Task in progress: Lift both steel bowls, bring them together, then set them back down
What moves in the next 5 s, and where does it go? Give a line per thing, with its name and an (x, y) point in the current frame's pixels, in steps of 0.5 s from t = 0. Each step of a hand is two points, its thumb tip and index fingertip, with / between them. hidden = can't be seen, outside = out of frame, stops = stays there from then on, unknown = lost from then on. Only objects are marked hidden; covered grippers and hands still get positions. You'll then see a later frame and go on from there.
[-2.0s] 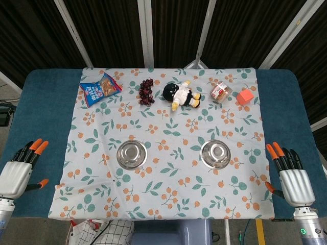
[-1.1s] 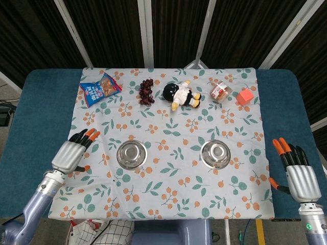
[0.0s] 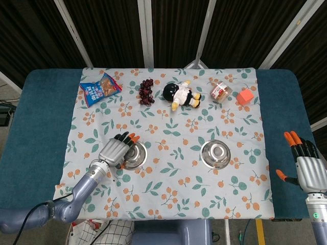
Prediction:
steel bowl: (132, 155) (135, 154) (138, 153) (132, 147) (120, 134) (104, 120) (100, 118) (102, 120) (103, 120) (102, 119) (106, 120)
steel bowl: (215, 154) (215, 154) (215, 154) (215, 154) (215, 154) (215, 154) (215, 154) (215, 154) (214, 155) (212, 154) (212, 146)
left robot hand: (124, 166)/(139, 137) (128, 165)/(145, 137) (131, 164)/(146, 139) (126, 159)/(139, 133) (113, 148)/(125, 119) (99, 134)/(108, 103) (97, 133)/(104, 102) (98, 135)/(107, 104) (99, 135)/(108, 104) (98, 134)/(107, 103) (102, 135)/(110, 105)
right robot hand: (277, 170)/(285, 133) (277, 170)/(285, 133) (278, 170)/(286, 133) (271, 170)/(276, 132) (255, 167)/(254, 131) (222, 166)/(214, 133) (216, 170)/(206, 137) (216, 171)/(208, 139) (215, 172)/(208, 140) (214, 169)/(207, 140) (213, 160)/(209, 130)

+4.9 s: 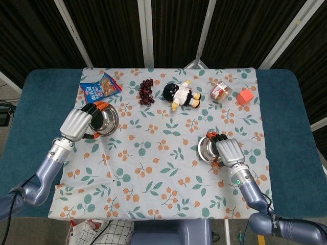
steel bowl: (103, 120) (115, 121) (133, 124) (145, 126) (155, 129) (159, 132) (157, 133) (163, 134) (165, 138) (153, 137) (140, 142)
steel bowl: (212, 150) (215, 133) (211, 116) (193, 123) (179, 134) (176, 136) (183, 130) (176, 136) (176, 139) (201, 125) (226, 123)
left robot hand: (100, 134)/(108, 105) (111, 136)/(121, 106) (128, 139)/(139, 109) (138, 141)/(151, 112) (147, 143)/(161, 115) (150, 144)/(165, 117) (148, 147)/(164, 120) (155, 147)/(171, 120) (155, 151)/(173, 126) (144, 150)/(162, 123) (132, 154)/(150, 128)
right robot hand: (214, 163)/(207, 134) (212, 148)/(214, 115) (205, 129)/(208, 101) (190, 134)/(192, 109) (177, 144)/(180, 120) (175, 147)/(179, 123) (183, 139)/(187, 118) (176, 147)/(180, 125) (176, 150)/(180, 126) (198, 138)/(200, 110) (226, 138)/(224, 108)

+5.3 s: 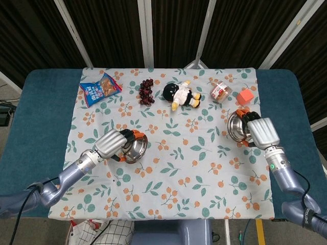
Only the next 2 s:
steel bowl: (240, 127) (243, 144) (234, 150) (226, 151) (224, 151)
right robot hand: (243, 142)/(238, 111) (248, 157)/(239, 129) (238, 163)/(230, 134) (227, 164)/(223, 132) (224, 163)/(222, 130)

